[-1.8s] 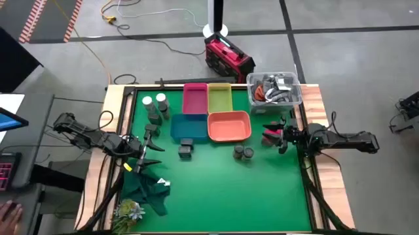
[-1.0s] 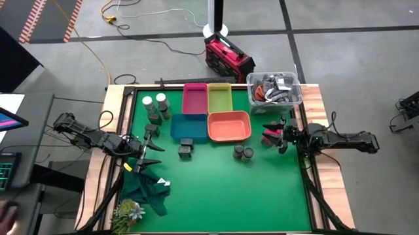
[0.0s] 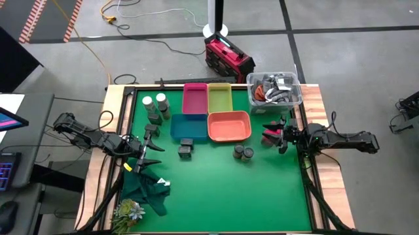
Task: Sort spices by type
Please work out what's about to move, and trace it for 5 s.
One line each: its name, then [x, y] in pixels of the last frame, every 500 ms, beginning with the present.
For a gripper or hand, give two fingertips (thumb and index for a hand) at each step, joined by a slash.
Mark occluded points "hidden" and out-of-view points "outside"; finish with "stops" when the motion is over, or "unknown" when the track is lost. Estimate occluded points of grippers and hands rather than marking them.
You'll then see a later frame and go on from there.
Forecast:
robot's left gripper: [164, 153]/[162, 163] [164, 153]/[162, 162] [165, 150]/[162, 159] [162, 140]/[162, 149] [174, 142]/[174, 152] [184, 146]/[184, 155] [183, 146]/[183, 156] [182, 148]/[182, 157] [185, 151]/[185, 160] [184, 153]/[185, 162] [186, 152]/[187, 157]
robot's right gripper: [262, 133]/[263, 125] [262, 133]/[263, 125] [262, 129]/[264, 122] [267, 117]/[268, 113] [263, 126]/[264, 120] [253, 134]/[255, 124] [229, 141]/[231, 128] [226, 137]/[228, 125] [226, 135]/[229, 123] stops

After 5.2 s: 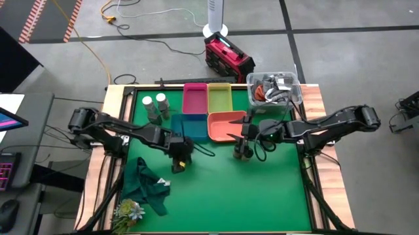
black square spice container: hidden [190, 138] [186, 130] [184, 122] [189, 109] [192, 92] [195, 88] [194, 90] stops
human hand: outside outside outside outside outside outside [164, 224]/[172, 215] [162, 219]/[172, 208] [162, 217]/[173, 204] [164, 216]/[174, 203] outside
robot's left gripper: [186, 156]/[186, 161] [192, 132]/[193, 138] [185, 111]/[187, 116] [182, 120]/[183, 125] [190, 104]/[191, 109] [194, 87]/[195, 92] [197, 89]/[196, 93] [196, 87]/[196, 93] [196, 82]/[196, 90] [199, 80]/[199, 88] [198, 113]/[196, 123]

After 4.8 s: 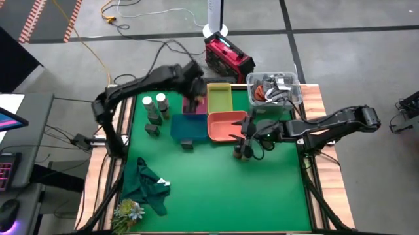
black square spice container: [187, 144] [187, 144] [187, 144] hidden hidden hidden hidden [192, 149] [200, 129] [198, 129] [198, 105]
robot's left gripper: [202, 95]/[201, 105] [190, 132]/[189, 141] [190, 137]/[189, 146] [190, 139]/[189, 148] [190, 144]/[189, 153] [190, 145]/[188, 153] [190, 146]/[188, 152] [193, 143]/[192, 148] [200, 118]/[200, 123] [197, 125]/[196, 130] [199, 95]/[200, 101]

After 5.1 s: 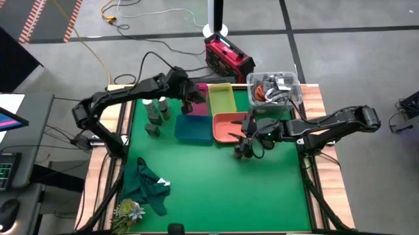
white-lidded spice jar: [149, 105] [149, 105] [149, 105] [149, 105] [149, 105] [149, 105] [149, 105] [149, 105] [149, 105] [150, 98] [150, 91]
robot's left gripper: [198, 93]/[199, 98] [193, 95]/[193, 101] [193, 96]/[194, 104] [185, 88]/[187, 97] [161, 90]/[164, 97] [147, 95]/[152, 101] [146, 99]/[152, 105] [149, 102]/[156, 108] [148, 104]/[155, 111] [149, 106]/[154, 110] [148, 87]/[153, 92]

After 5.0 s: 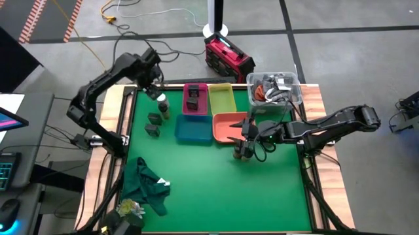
white-lidded spice jar: [150, 91] [181, 89] [208, 88] [217, 93] [219, 99] [217, 103] stops
human hand: outside outside [174, 233]/[181, 227] [188, 230]/[197, 221] [195, 231]/[204, 221] [196, 233]/[205, 221] [191, 234]/[196, 228] outside outside outside outside
robot's left gripper: [148, 87]/[153, 92] [183, 76]/[186, 83] [208, 83]/[211, 90] [222, 88]/[223, 95] [217, 96]/[217, 103] [219, 96]/[219, 106] [214, 87]/[214, 97] [188, 97]/[190, 108] [163, 88]/[169, 97] [160, 91]/[167, 97] [160, 92]/[167, 98]
robot's right gripper: [227, 138]/[229, 126] [227, 138]/[229, 126] [234, 134]/[237, 122] [236, 134]/[239, 123] [236, 134]/[239, 122] [236, 133]/[239, 122] [236, 133]/[239, 122] [237, 134]/[240, 123] [233, 132]/[236, 121] stops

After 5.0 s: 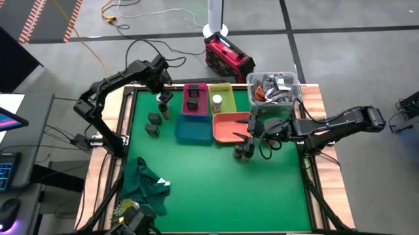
white-lidded spice jar: [162, 102] [162, 101] [162, 101] [162, 101] [162, 101] [162, 101] [162, 101] [161, 100] [164, 93] [174, 86] [193, 87]
robot's left gripper: [160, 92]/[167, 98] [160, 92]/[166, 98] [160, 89]/[166, 95] [156, 89]/[164, 96] [157, 86]/[166, 96] [157, 89]/[167, 98] [158, 91]/[167, 100] [159, 93]/[166, 99] [162, 90]/[167, 95] [171, 78]/[176, 84] [197, 76]/[201, 82]

